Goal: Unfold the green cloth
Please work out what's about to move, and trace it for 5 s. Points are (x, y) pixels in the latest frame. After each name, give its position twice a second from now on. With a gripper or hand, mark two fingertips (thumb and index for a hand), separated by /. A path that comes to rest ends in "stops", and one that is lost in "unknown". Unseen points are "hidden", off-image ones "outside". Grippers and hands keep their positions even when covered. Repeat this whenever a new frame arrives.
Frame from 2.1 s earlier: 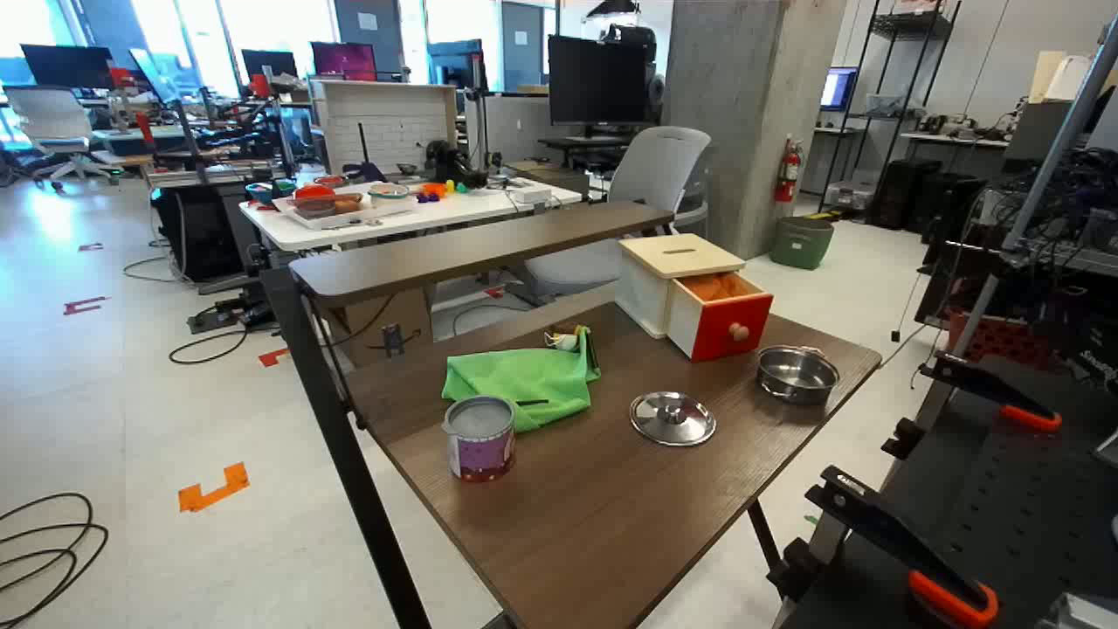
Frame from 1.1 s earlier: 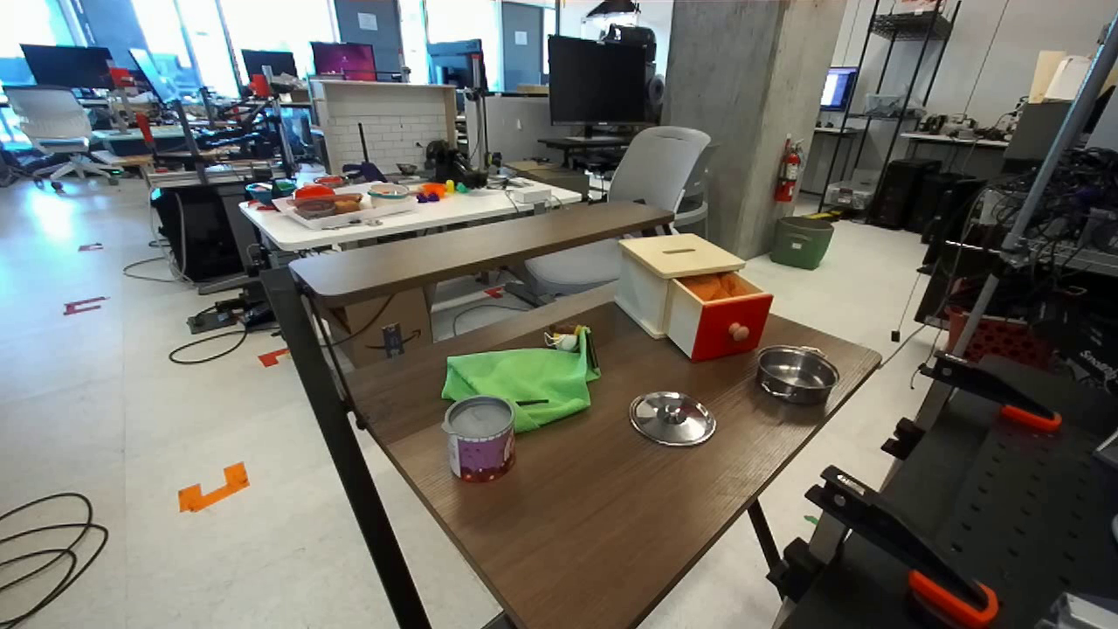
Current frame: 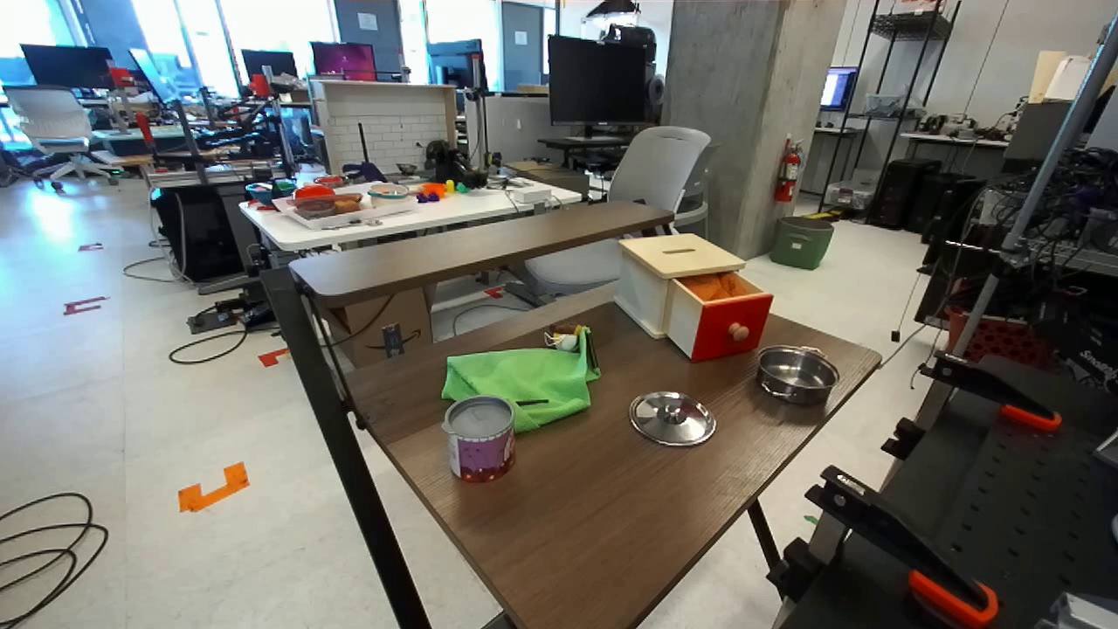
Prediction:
human hand: outside outside outside outside (1106, 169)/(1085, 183) outside outside (1110, 223)/(1096, 246) (1094, 258)/(1074, 270) (1100, 276)/(1079, 293) (1104, 292)/(1085, 310)
gripper: outside outside outside (958, 77)/(895, 84) (797, 174)/(753, 194) (775, 189)/(733, 211) (771, 223)/(738, 254) (690, 263)/(669, 297) (618, 299)/(604, 338) (579, 334)/(564, 378) (568, 352)/(551, 397)

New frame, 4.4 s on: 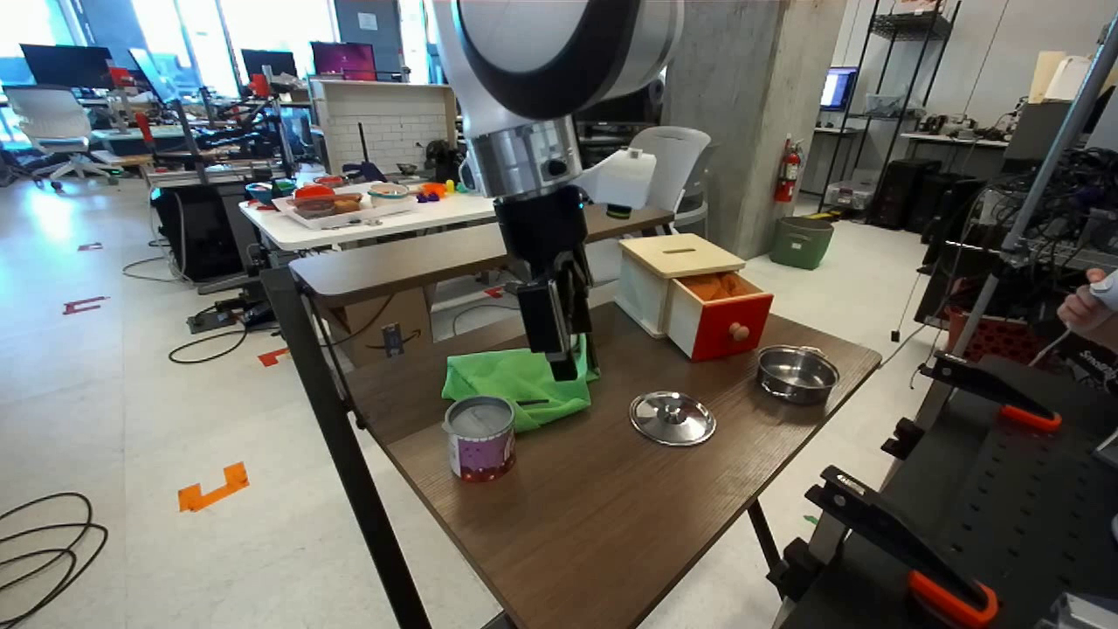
green cloth: (522, 383) (522, 383) (522, 383) (522, 382) (521, 381) (521, 379) (540, 393) (549, 389) (562, 392) (573, 396) (575, 395)
human hand: (1099, 273)/(1078, 290) (1103, 289)/(1083, 307) (1108, 305)/(1089, 324) (1111, 318)/(1094, 337) outside outside outside (1115, 243)/(1104, 267) (1106, 255)/(1091, 277) (1096, 272)/(1076, 291) (1095, 293)/(1067, 311)
gripper: (584, 331)/(569, 374) (567, 346)/(550, 391) (577, 373)/(563, 420) (577, 401)/(566, 442) (568, 414)/(564, 427) (559, 408)/(559, 410) (562, 362)/(562, 363) (566, 309)/(566, 310) (609, 342)/(608, 343) (636, 328)/(634, 329) (640, 328)/(639, 329)

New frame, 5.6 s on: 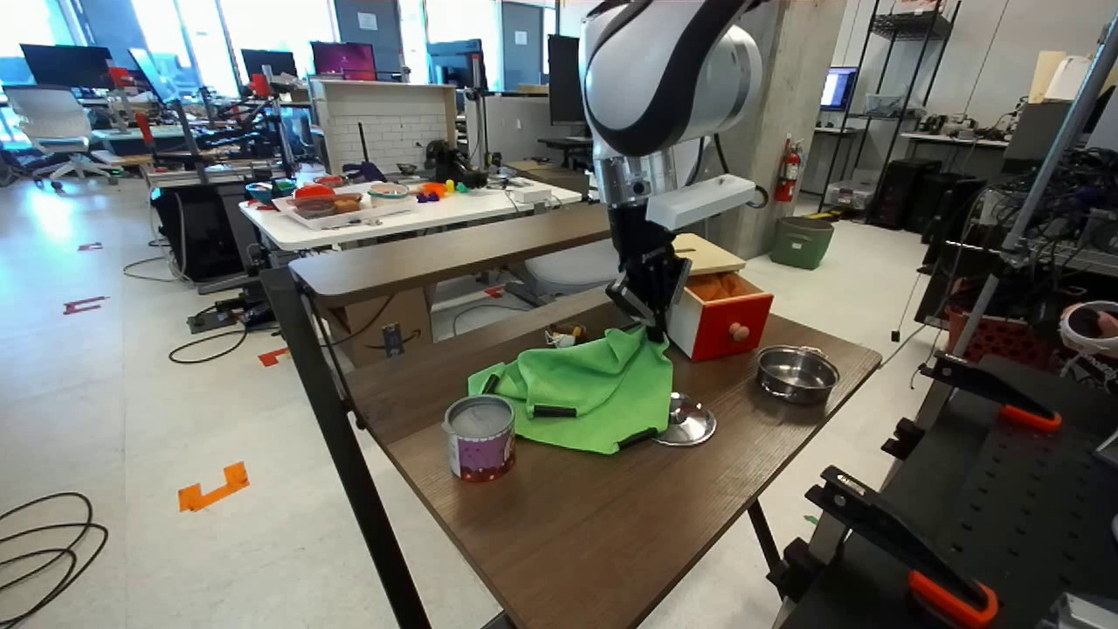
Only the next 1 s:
human hand: (1107, 320)/(1078, 342) (1103, 295)/(1076, 313) outside
gripper: (660, 339)/(659, 339) (668, 349)/(651, 360) (653, 314)/(608, 339)

